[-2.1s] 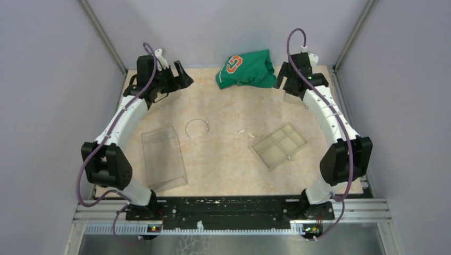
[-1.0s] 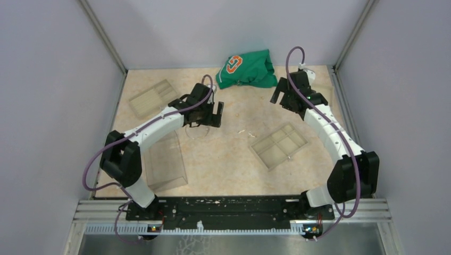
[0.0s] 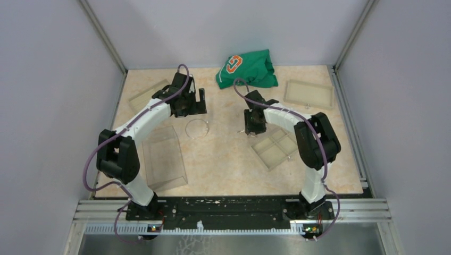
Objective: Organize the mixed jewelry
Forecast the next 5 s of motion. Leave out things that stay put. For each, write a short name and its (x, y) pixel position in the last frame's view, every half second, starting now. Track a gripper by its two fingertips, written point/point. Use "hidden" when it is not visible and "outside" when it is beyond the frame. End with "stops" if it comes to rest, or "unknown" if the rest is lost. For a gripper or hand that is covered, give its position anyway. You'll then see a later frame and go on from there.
beige jewelry tray with ring slots: (154, 99) (154, 99) (154, 99) (154, 99) (154, 99) (154, 99) (170, 100) (192, 101) (201, 103) stops
robot's left gripper: (187, 114)/(206, 111) (187, 114)/(205, 112) (187, 116)/(205, 113) (175, 106)/(193, 101) (170, 92)/(185, 86) (179, 93)/(185, 91) (193, 102)/(194, 101) (220, 112)/(225, 111) (219, 97)/(228, 96) (215, 102)/(224, 100) (191, 96)/(200, 92)

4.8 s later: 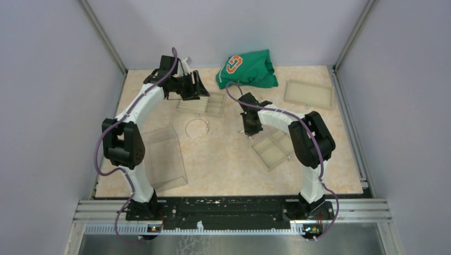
robot's left gripper: (200, 98)/(209, 95) (185, 97)/(195, 93) (185, 101)/(195, 96) (186, 102)/(195, 97) (186, 102)/(196, 98) (186, 102)/(196, 98) (186, 103)/(196, 98) (185, 104)/(195, 99) (163, 102)/(173, 95) (167, 104)/(176, 96) (168, 104)/(177, 96)
robot's right gripper: (250, 134)/(250, 134) (249, 132)/(250, 132) (249, 129)/(255, 128) (250, 133)/(254, 133) (251, 134)/(255, 134) (253, 134)/(253, 134) (252, 133)/(253, 133) (253, 133)/(253, 133) (245, 116)/(246, 116) (228, 96)/(228, 96) (218, 95)/(218, 95)

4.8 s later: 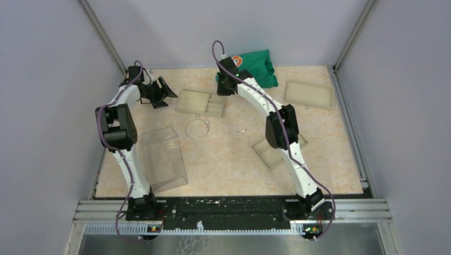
robot's left gripper: (168, 104)/(177, 96) (169, 104)/(178, 96) (169, 104)/(178, 96) (169, 105)/(178, 97) (186, 101)/(200, 97) (186, 107)/(200, 103) (173, 107)/(187, 101) (172, 107)/(186, 101) (174, 109)/(188, 103) (175, 109)/(188, 103) (166, 109)/(179, 101)
robot's right gripper: (219, 94)/(220, 94) (216, 96)/(217, 96) (216, 93)/(216, 94) (214, 96)/(219, 97) (236, 100)/(243, 101) (245, 125)/(252, 127) (244, 126)/(247, 128) (243, 127)/(245, 128) (243, 129)/(245, 130) (244, 129)/(244, 129) (242, 122)/(243, 122)

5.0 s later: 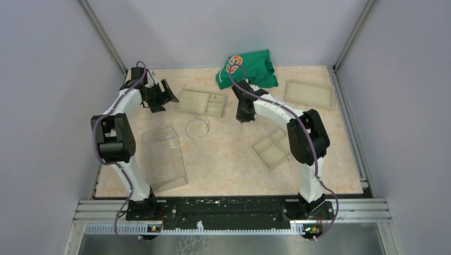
beige jewelry tray with ring slots: (201, 103) (201, 103) (201, 103) (201, 103) (201, 103) (201, 103) (204, 103) (212, 103) stops
silver drop earring: (242, 123) hidden hidden hidden hidden (220, 97) (221, 96) (223, 91) stops
robot's left gripper: (166, 109)/(179, 101) (167, 109)/(178, 101) (167, 110)/(179, 101) (167, 107)/(178, 99) (167, 107)/(179, 99) (167, 104)/(179, 96) (183, 111)/(195, 105) (185, 113)/(198, 107) (179, 106)/(193, 100) (176, 107)/(191, 101) (175, 106)/(189, 101)
robot's right gripper: (242, 121)/(242, 121) (234, 102)/(234, 102) (221, 89)/(221, 89) (219, 93)/(219, 93) (216, 94)/(221, 95) (230, 91)/(234, 92) (246, 109)/(250, 110) (243, 112)/(249, 113) (237, 111)/(242, 113) (238, 114)/(242, 116) (238, 115)/(240, 116)

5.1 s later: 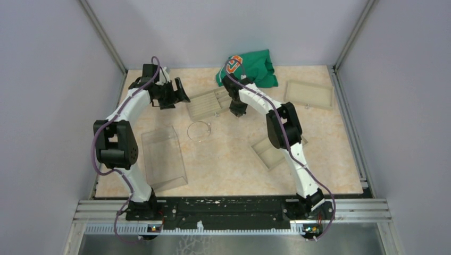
small gold earring: (237, 115) (237, 115) hidden hidden (228, 103) stops
robot's right gripper: (238, 115)/(239, 116) (238, 114)/(239, 114) (235, 105)/(236, 105) (228, 94)/(228, 95) (226, 97)/(226, 97) (226, 95)/(230, 96) (255, 91)/(260, 92) (257, 96)/(265, 97) (259, 94)/(268, 95) (257, 97)/(264, 97) (260, 98)/(264, 98)

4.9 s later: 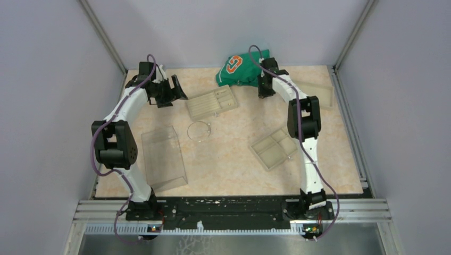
small gold earring: (261, 98) (261, 98) hidden hidden hidden hidden (230, 101) stops
robot's left gripper: (173, 104)/(187, 98) (173, 104)/(187, 98) (173, 104)/(187, 98) (173, 104)/(187, 98) (173, 104)/(187, 98) (173, 104)/(187, 98) (172, 105)/(186, 98) (182, 105)/(197, 101) (197, 119)/(214, 118) (203, 125)/(215, 123) (206, 123)/(213, 121)
robot's right gripper: (260, 97)/(263, 97) (261, 99)/(264, 99) (263, 99)/(263, 99) (261, 101)/(261, 101) (243, 98)/(243, 98) (232, 95)/(232, 95) (224, 96)/(228, 96) (252, 95)/(263, 97) (288, 112)/(299, 118) (286, 111)/(296, 117) (284, 112)/(294, 117)

